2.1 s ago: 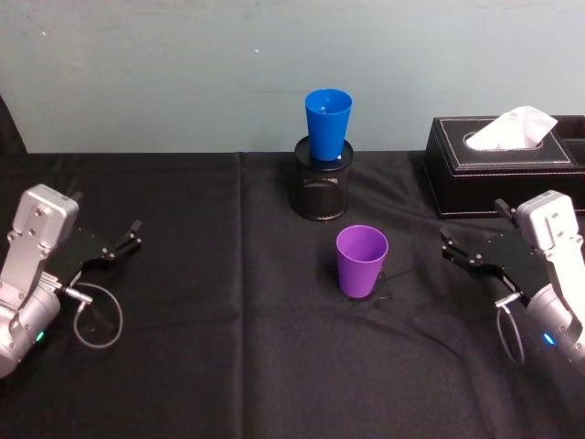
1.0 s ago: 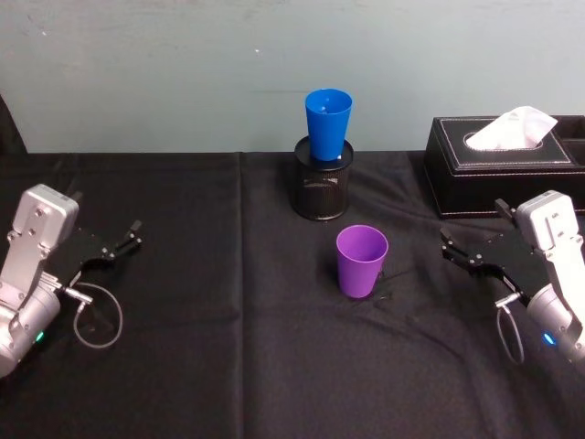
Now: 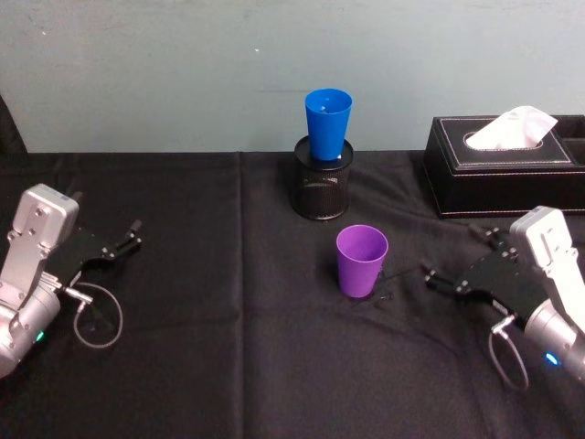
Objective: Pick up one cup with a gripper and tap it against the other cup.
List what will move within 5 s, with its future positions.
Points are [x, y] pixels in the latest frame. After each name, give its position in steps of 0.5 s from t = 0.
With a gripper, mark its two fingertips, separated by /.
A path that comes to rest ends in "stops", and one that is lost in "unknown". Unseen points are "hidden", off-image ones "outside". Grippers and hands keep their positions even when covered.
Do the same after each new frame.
purple cup: [361, 261] [361, 261] [361, 261] [361, 261] [360, 260] [361, 248] [367, 221] [368, 207] stops
robot's right gripper: [422, 266]/[468, 233] [376, 286]/[415, 250] [350, 276]/[388, 245] [338, 268]/[378, 237] [335, 263]/[370, 237] [339, 252]/[368, 229] [346, 214]/[377, 193] [346, 205]/[378, 184] stops

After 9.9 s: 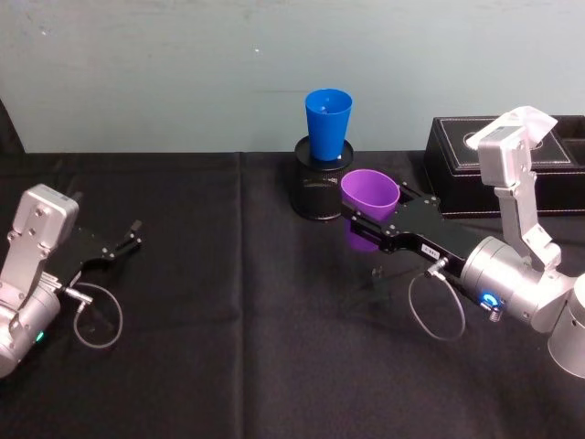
purple cup: [368, 209] [368, 209] [368, 209] [368, 209] [368, 209] [363, 200] [351, 178] [340, 158] [339, 151] stops
robot's right gripper: [346, 206]/[377, 185] [346, 206]/[377, 185] [346, 206]/[377, 185] [346, 206]/[377, 185] [346, 206]/[377, 185] [341, 203]/[373, 182] [322, 156]/[354, 141] [316, 146]/[349, 133] stops

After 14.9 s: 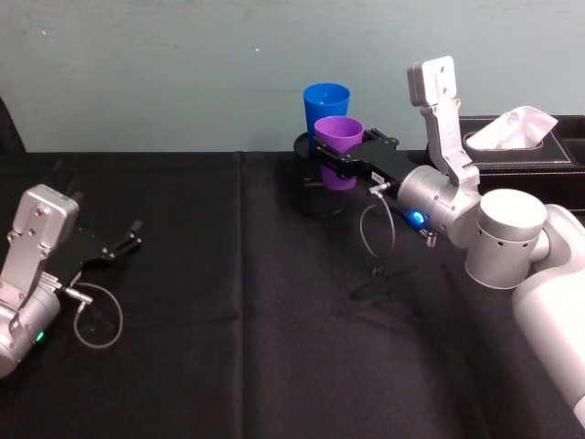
purple cup: [338, 152] [338, 152] [354, 185] [362, 231] [363, 250] [362, 262] [356, 260] [350, 257] stops
robot's right gripper: [317, 142]/[350, 130] [317, 143]/[350, 131] [333, 180]/[366, 166] [340, 226]/[374, 209] [341, 245]/[376, 228] [340, 257]/[374, 241] [334, 242]/[368, 226] [325, 248]/[366, 229] [326, 239]/[373, 217] [375, 201]/[428, 182] [409, 200]/[464, 181]

